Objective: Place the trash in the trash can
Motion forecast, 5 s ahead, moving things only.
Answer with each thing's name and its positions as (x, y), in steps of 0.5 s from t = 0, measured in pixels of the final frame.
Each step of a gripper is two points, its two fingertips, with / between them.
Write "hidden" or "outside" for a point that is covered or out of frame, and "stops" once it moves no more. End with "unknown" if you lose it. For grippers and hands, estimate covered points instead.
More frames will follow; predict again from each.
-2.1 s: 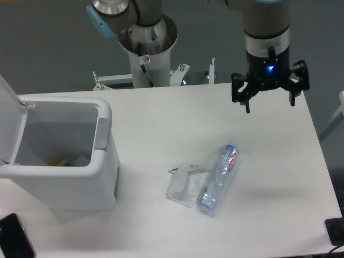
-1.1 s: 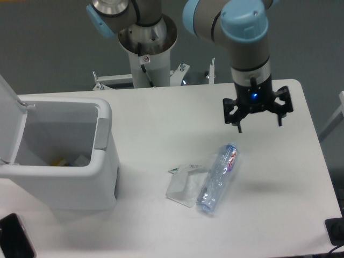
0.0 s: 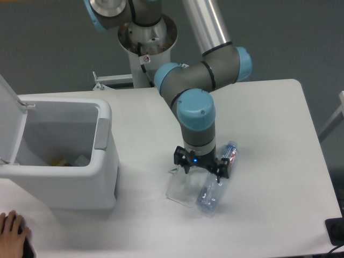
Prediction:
clear plastic bag: (187, 184) (187, 184) (186, 185) (191, 182) (197, 167) (180, 146) (97, 135) (72, 144) (70, 158) (70, 163) (70, 163)
gripper: (217, 181)/(188, 172) (194, 185)/(168, 172) (176, 183)/(175, 182) (177, 182)/(177, 182) (187, 169)/(187, 169) (174, 139)/(174, 139) (71, 135)/(71, 135) (46, 140)/(46, 140) (56, 142)/(13, 130) (95, 129)/(47, 120) (218, 143)/(176, 144)

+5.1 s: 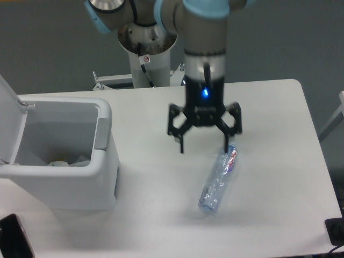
clear plastic bottle: (219, 179) (219, 179) (219, 179) (219, 179) (219, 179) (218, 179) (216, 178) (217, 178) (222, 190) (188, 172) (101, 150)
gripper: (220, 148)/(180, 148) (252, 191)/(217, 186) (238, 210)/(207, 201) (228, 206)/(199, 197) (221, 202)/(193, 191) (220, 200)/(197, 191) (218, 199)/(200, 193) (218, 199)/(203, 194) (226, 215)/(206, 210) (210, 219)/(180, 213) (98, 171)/(66, 160)

